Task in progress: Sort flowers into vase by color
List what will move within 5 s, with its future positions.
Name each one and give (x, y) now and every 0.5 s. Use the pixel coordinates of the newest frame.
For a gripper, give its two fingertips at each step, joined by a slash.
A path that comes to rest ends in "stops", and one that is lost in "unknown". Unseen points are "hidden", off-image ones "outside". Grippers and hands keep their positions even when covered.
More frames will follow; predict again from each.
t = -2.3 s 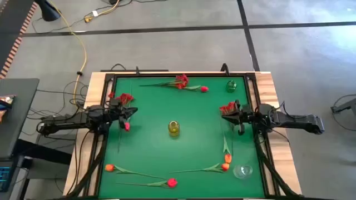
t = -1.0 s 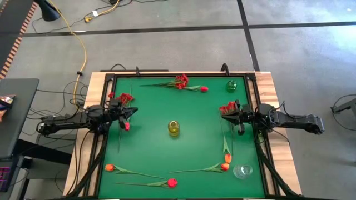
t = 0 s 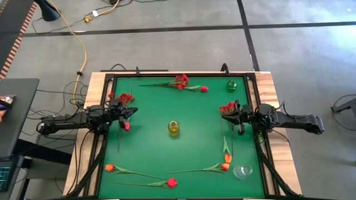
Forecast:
red flower bunch: (170, 82) (170, 82) (170, 82) (170, 82) (170, 82) (170, 82) (170, 82) (170, 82) (170, 79) (177, 72) (192, 74)
robot's left gripper: (138, 110)/(138, 110) (138, 113)/(138, 113) (137, 102)/(137, 102) (150, 91)/(150, 91) (155, 76)/(157, 81) (154, 82)/(154, 88) (152, 81)/(153, 87) (152, 84)/(153, 89) (151, 86)/(151, 86) (160, 82)/(160, 82) (173, 92)/(173, 92)
robot's right gripper: (222, 117)/(222, 116) (222, 116)/(222, 115) (224, 110)/(224, 109) (212, 105)/(213, 103) (205, 107)/(206, 106) stops

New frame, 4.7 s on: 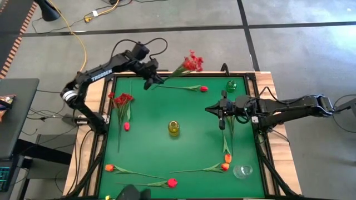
red flower bunch: (182, 69) (199, 77) (200, 78) (162, 80) (175, 92) (182, 97) (186, 101) (185, 106) (185, 107) (188, 109) (186, 108)
robot's left gripper: (164, 83)/(164, 83) (177, 94)/(177, 94) (179, 98)/(179, 98) (170, 107)/(170, 107) (171, 112)/(171, 112) (176, 118)/(176, 118) (177, 118)/(177, 119) (174, 121)/(174, 121) (175, 123)/(175, 123) (176, 122)/(176, 125) (172, 122)/(171, 127)

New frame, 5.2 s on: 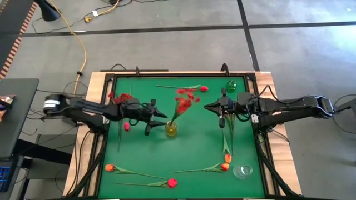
red flower bunch: (121, 115) (121, 115) (121, 115) (121, 115) (121, 115) (121, 115) (123, 115) (128, 107) (134, 88) (144, 69) (152, 67)
pink tulip: (128, 111) (128, 111) (128, 111) (128, 111) (128, 111) (129, 111) (130, 111) (134, 110) stops
robot's left gripper: (167, 118)/(166, 124) (157, 108)/(158, 113) (137, 105)/(141, 107) (122, 115)/(127, 118) (119, 120)/(124, 122) (118, 125)/(123, 126) (120, 125)/(123, 126) (123, 121)/(123, 121) (132, 102)/(132, 102) (142, 81)/(142, 81) (160, 84)/(160, 84)

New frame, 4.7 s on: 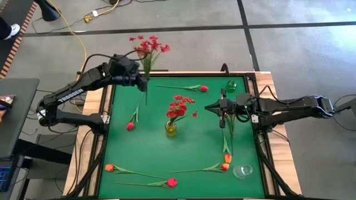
red flower bunch: (179, 111) (179, 111) (179, 111) (179, 111) (179, 114) (179, 116) (179, 118) (178, 115) (178, 115) (176, 115) (176, 118)
red flower bunch: (149, 63) (155, 70) (148, 82) (152, 90) (155, 93) (158, 97) (161, 100) (164, 102) (167, 104) (168, 104) (170, 106)
robot's left gripper: (150, 79)/(150, 79) (160, 89)/(160, 89) (159, 100)/(159, 100) (163, 106)/(163, 106) (164, 107)/(164, 107) (169, 113)/(169, 113) (169, 115)/(169, 115) (168, 116)/(168, 116) (170, 118)/(170, 118) stops

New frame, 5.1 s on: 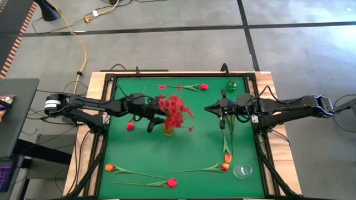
red flower bunch: (230, 122) (230, 122) (230, 122) (230, 122) (230, 122) (230, 122) (230, 122) (230, 122) (230, 121) (229, 115) (226, 98)
robot's left gripper: (170, 117)/(170, 122) (170, 114)/(168, 120) (162, 114)/(160, 121) (156, 106)/(154, 114) (148, 92)/(146, 100) (141, 87)/(139, 96) (147, 85)/(146, 94) (149, 79)/(149, 87) stops
robot's right gripper: (204, 109)/(204, 108) (204, 109)/(204, 108) (204, 109)/(204, 108) (204, 109)/(204, 108) (205, 108)/(205, 107) (220, 117)/(221, 117) (226, 125)/(234, 124) (230, 130)/(237, 129) (230, 130)/(234, 129) (232, 126)/(233, 125) (228, 107)/(229, 107)

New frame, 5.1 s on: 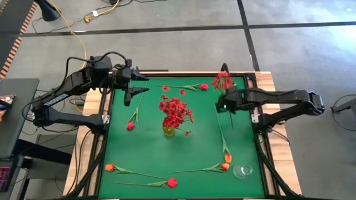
red flower bunch: (225, 94) (220, 71) (213, 52) (202, 36) (187, 33) (176, 32) (175, 33) (174, 34) (174, 35) (169, 32) (165, 29)
robot's left gripper: (149, 80)/(149, 89) (147, 78)/(147, 87) (145, 69)/(145, 78) (149, 61)/(150, 69) (156, 55)/(158, 61) (167, 50)/(167, 55) (173, 53)/(173, 58) (174, 56)/(175, 61) (174, 57)/(175, 59) (174, 57)/(174, 57) (164, 45)/(164, 45)
robot's right gripper: (227, 102)/(228, 102) (221, 81)/(222, 80) (211, 62)/(212, 61) (199, 50)/(199, 50) (183, 46)/(184, 46) (173, 46)/(174, 45) (173, 47)/(173, 46) (172, 48)/(173, 47) (172, 49)/(173, 48) (171, 50)/(173, 48) (178, 54)/(182, 48)

